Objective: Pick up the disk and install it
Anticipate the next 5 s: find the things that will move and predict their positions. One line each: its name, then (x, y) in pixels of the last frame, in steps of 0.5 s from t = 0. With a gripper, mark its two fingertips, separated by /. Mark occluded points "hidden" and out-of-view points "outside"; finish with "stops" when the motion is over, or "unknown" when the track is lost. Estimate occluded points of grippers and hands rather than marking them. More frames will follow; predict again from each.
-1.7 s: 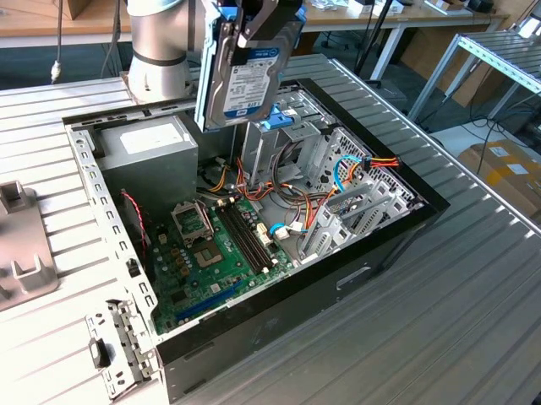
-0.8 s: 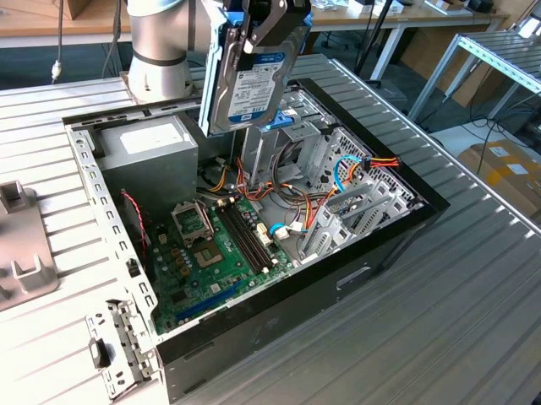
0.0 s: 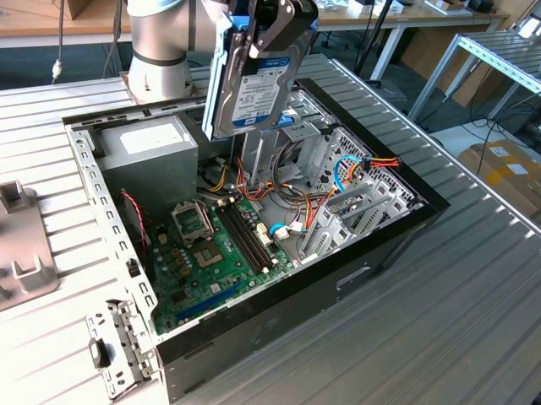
hard disk in blue caddy: (256, 76) (259, 78) (263, 81) (266, 84) (269, 87) (272, 89) (276, 92) (279, 95) (282, 99) (287, 103) (291, 106)
gripper: (238, 58)/(250, 74) (241, 61)/(253, 77) (244, 64)/(256, 80) (247, 66)/(260, 83) (250, 68)/(263, 85) (253, 71)/(266, 88) (256, 73)/(269, 90) (259, 76)/(272, 93) (263, 79)/(276, 96) (267, 83)/(281, 100) (272, 86)/(285, 104)

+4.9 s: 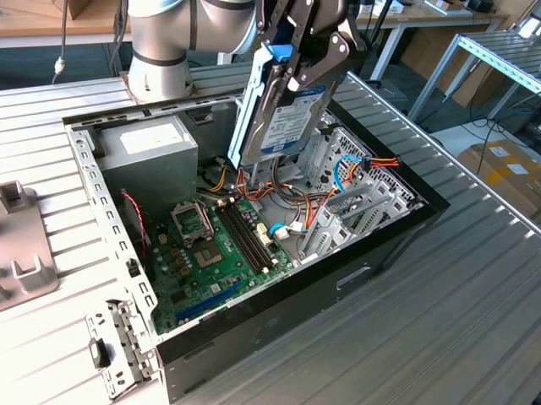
hard disk in blue caddy: (290, 105) (294, 108) (297, 111) (301, 114) (306, 117) (311, 121) (317, 124) (322, 127) (330, 132) (340, 138) (348, 141)
gripper: (271, 85)/(285, 103) (274, 88)/(288, 106) (278, 91)/(292, 110) (283, 95)/(297, 113) (287, 98)/(301, 117) (291, 101)/(306, 120) (302, 107)/(317, 127) (306, 109)/(321, 128) (313, 114)/(329, 133) (323, 121)/(339, 140) (332, 123)/(347, 142)

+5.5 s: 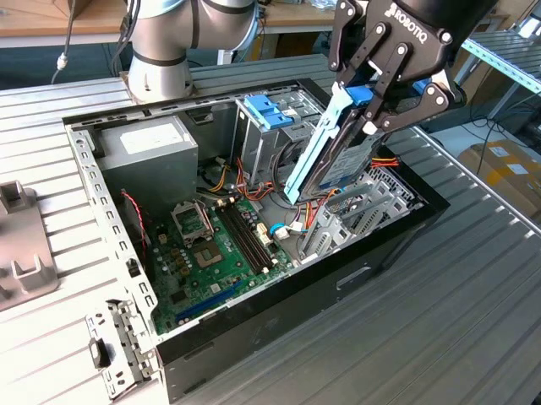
hard disk in blue caddy: (353, 141) (361, 140) (367, 140) (374, 139) (379, 141) (384, 143) (390, 143) (396, 143) (398, 146) (398, 149) (398, 152)
gripper: (338, 123)/(354, 142) (347, 122)/(362, 141) (352, 122)/(368, 141) (359, 122)/(375, 140) (364, 121)/(380, 140) (370, 123)/(385, 141) (376, 127)/(392, 145) (383, 126)/(398, 144) (388, 126)/(404, 144) (391, 131)/(407, 148) (391, 135)/(407, 152)

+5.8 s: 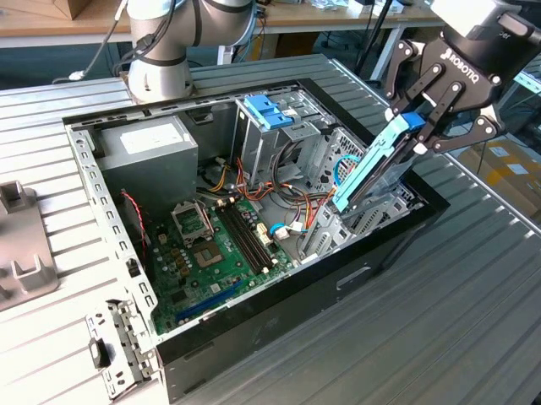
hard disk in blue caddy: (397, 158) (394, 160) (391, 163) (389, 165) (387, 168) (385, 170) (384, 172) (382, 175) (381, 178) stops
gripper: (388, 140)/(403, 157) (385, 141)/(399, 158) (381, 144)/(396, 161) (379, 147)/(394, 164) (378, 150)/(392, 166) (378, 152)/(392, 169) (378, 155)/(392, 172) (378, 158)/(392, 175) (377, 162)/(391, 178) stops

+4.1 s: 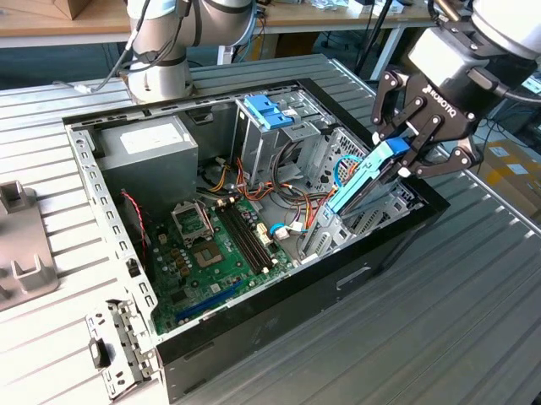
hard disk in blue caddy: (380, 178) (380, 179) (377, 181) (373, 184) (370, 186) (362, 196) (344, 219) stops
gripper: (377, 162)/(391, 179) (376, 164)/(390, 181) (375, 163)/(391, 182) (374, 159)/(394, 184) (376, 155)/(397, 180) (380, 148)/(402, 173) (384, 140)/(407, 166) (385, 139)/(405, 162) (389, 149)/(394, 156) (389, 155)/(390, 156) (391, 159)/(391, 159)

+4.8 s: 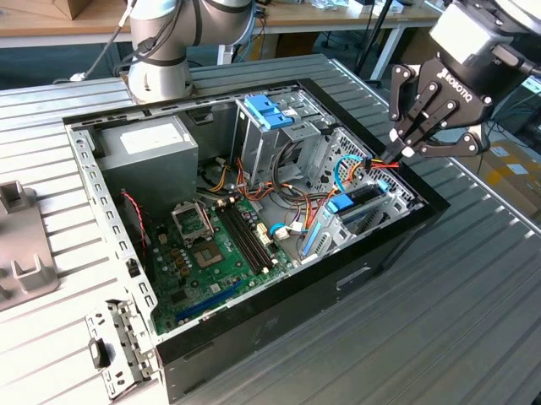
gripper: (389, 157)/(390, 158) (393, 160)/(394, 160) (398, 159)/(398, 159) (408, 156)/(408, 156) (409, 158)/(409, 159) (411, 161)/(411, 161) (416, 160)/(416, 160) (421, 159)/(422, 159) stops

